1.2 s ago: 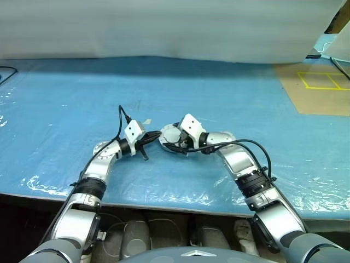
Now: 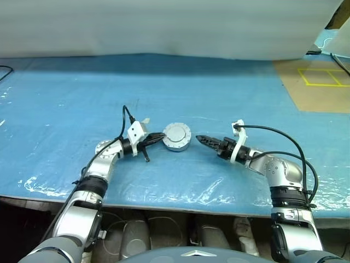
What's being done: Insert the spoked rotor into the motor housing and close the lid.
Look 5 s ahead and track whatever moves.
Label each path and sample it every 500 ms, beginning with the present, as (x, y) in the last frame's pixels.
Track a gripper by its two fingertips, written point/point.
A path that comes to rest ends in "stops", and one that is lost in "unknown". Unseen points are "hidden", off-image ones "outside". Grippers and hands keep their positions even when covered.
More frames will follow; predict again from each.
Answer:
round silver motor housing with lid: (177, 137) (175, 136) (174, 135) (173, 132) (172, 128) (167, 117) (165, 115) (163, 113) (163, 114) (161, 115) (159, 113)
left gripper: (166, 135)/(164, 133) (165, 136)/(163, 134) (164, 136)/(162, 135) (155, 129)/(153, 130) (144, 120)/(141, 123) (151, 114)/(147, 119) (162, 109)/(158, 115) (171, 104)/(167, 111) (168, 103)/(166, 111) (166, 104)/(163, 112) (163, 102)/(161, 110)
right gripper: (196, 136)/(199, 140) (185, 139)/(188, 143) (174, 141)/(177, 146) (174, 138)/(177, 143) (173, 135)/(176, 140) (169, 126)/(172, 131) (166, 124)/(170, 129) (164, 122)/(168, 127) (164, 123)/(168, 128) (162, 125)/(166, 129) (161, 119)/(164, 124)

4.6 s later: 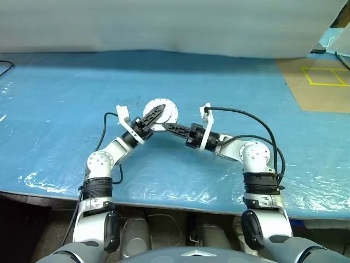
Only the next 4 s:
round silver motor housing with lid: (160, 115) (159, 112) (144, 109) (103, 105) (99, 114) (94, 118) stops
left gripper: (166, 104)/(163, 112) (162, 101)/(160, 109) (147, 98)/(145, 106) (105, 95)/(101, 102) (98, 104)/(94, 111) (81, 105)/(79, 113) (106, 98)/(91, 100) (171, 130)/(158, 116) (173, 131)/(160, 116)
right gripper: (162, 125)/(166, 129) (160, 117)/(164, 123) (161, 116)/(165, 122) (164, 119)/(170, 123) (162, 121)/(172, 122) (163, 124)/(174, 123) (173, 121)/(184, 118) (194, 122)/(208, 115) (199, 121)/(213, 115)

